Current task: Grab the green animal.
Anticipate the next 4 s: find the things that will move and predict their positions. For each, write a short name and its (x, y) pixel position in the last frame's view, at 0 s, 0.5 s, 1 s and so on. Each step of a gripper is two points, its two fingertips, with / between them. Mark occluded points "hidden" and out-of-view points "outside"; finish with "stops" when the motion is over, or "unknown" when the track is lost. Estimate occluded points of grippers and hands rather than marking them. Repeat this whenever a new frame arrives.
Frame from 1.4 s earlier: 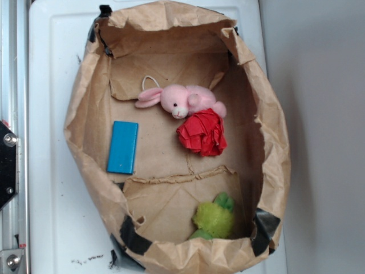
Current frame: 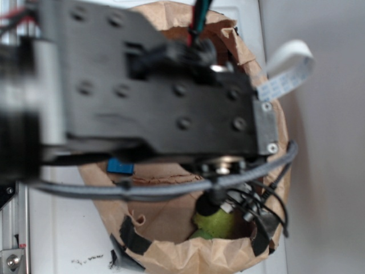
green plush animal: (213, 220) (213, 220) (213, 220) (213, 220) (213, 220) (214, 219) (218, 212) (222, 206) (217, 205)
black robot gripper: (202, 86)/(208, 154) (217, 96)/(221, 159) (205, 114)/(208, 166) (194, 136)/(197, 180) (208, 154)/(212, 199) (220, 170)/(225, 213) (224, 176)/(231, 210) (228, 183)/(237, 207) (222, 182)/(235, 201)

